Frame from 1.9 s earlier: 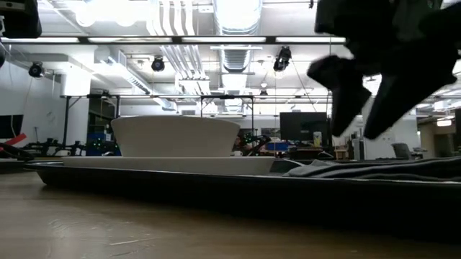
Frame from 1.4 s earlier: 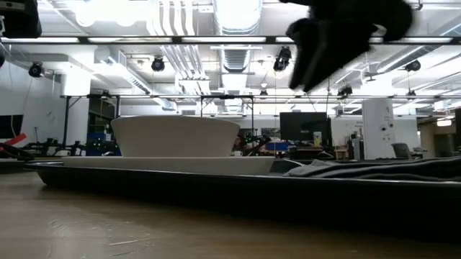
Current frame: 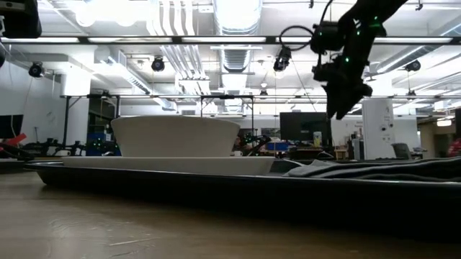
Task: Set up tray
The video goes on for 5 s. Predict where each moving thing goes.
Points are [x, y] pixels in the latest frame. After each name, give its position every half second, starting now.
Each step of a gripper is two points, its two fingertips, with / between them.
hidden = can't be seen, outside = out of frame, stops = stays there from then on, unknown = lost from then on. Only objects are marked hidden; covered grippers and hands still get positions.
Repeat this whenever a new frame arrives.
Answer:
robot's right gripper: [330, 118]/[338, 120] [337, 141]/[344, 141] [339, 155]/[346, 155] [339, 164]/[346, 163] [342, 170]/[350, 169] [342, 171]/[349, 170] [342, 172]/[349, 170] [342, 172]/[348, 171] [344, 172]/[347, 171] [345, 172]/[345, 172] [348, 168]/[348, 168]

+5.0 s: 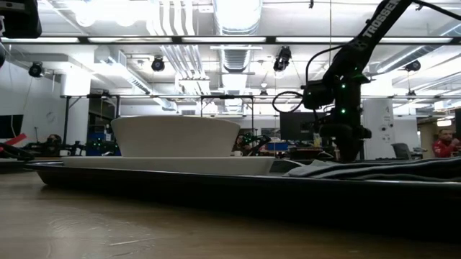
fork with pale blue handle: hidden hidden hidden hidden [345, 142] [337, 133] [332, 123] [329, 115] [330, 113] [334, 115] [348, 125]
robot's right gripper: [348, 168]/[348, 168] [347, 165]/[347, 165] [343, 165]/[343, 165] [343, 163]/[343, 163] [332, 144]/[332, 144] [323, 137]/[324, 137] [317, 134]/[317, 134] [321, 131]/[321, 131] [325, 126]/[325, 126] [338, 123]/[338, 123] [359, 131]/[359, 131]

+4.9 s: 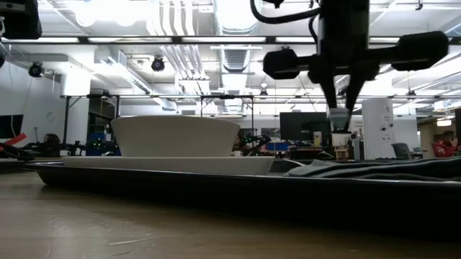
fork with pale blue handle: [339, 121] [373, 138] [371, 156] [367, 167] [362, 167] [359, 167] stops
robot's right gripper: [344, 128]/[344, 128] [369, 143]/[369, 143] [363, 156]/[363, 156] [363, 170]/[363, 170] [361, 170]/[361, 170] [349, 167]/[370, 169] [339, 126]/[366, 129] [334, 110]/[342, 112] [339, 119]/[344, 118] [340, 135]/[344, 133] [351, 135]/[358, 134]

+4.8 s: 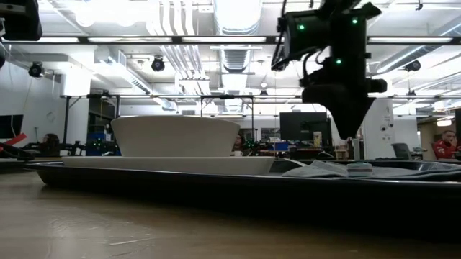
spoon with teal handle: hidden hidden hidden hidden hidden hidden hidden [402, 156] [391, 147] [377, 131] [335, 128]
robot's right gripper: [345, 138]/[351, 136] [364, 134]/[375, 135] [375, 148]/[385, 147] [378, 159]/[389, 158] [387, 169]/[399, 169] [392, 172]/[396, 172] [390, 165]/[394, 166] [400, 163]/[405, 163] [384, 148]/[390, 148] [376, 136]/[382, 136] [337, 130]/[343, 129]

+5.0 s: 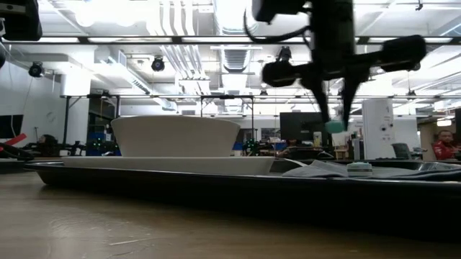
spoon with teal handle: [335, 128] [334, 132] [328, 136] [325, 148] [327, 161] [321, 163] [321, 163] [327, 165] stops
robot's right gripper: [337, 130]/[343, 129] [326, 131]/[332, 131] [328, 137]/[335, 137] [320, 151]/[328, 152] [328, 162]/[336, 164] [318, 168]/[327, 170] [313, 169]/[332, 172] [325, 164]/[341, 166] [326, 149]/[341, 151] [348, 127]/[362, 128] [370, 109]/[379, 109]

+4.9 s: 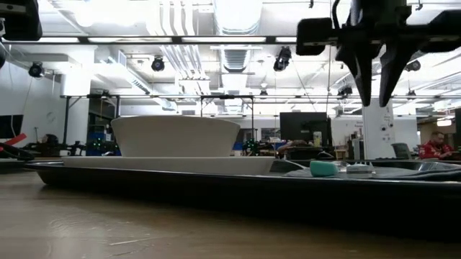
fork with pale blue handle: [359, 169] [359, 169] [359, 169] [359, 169] [359, 169] [359, 169] [356, 169] [354, 170] [351, 170] stops
robot's right gripper: [370, 106]/[380, 106] [357, 125]/[363, 127] [356, 146]/[359, 146] [354, 156]/[356, 156] [358, 165]/[361, 165] [364, 177]/[366, 176] [362, 177]/[363, 176] [356, 173]/[357, 173] [359, 172]/[359, 172] [368, 155]/[369, 155] [376, 151]/[376, 151]

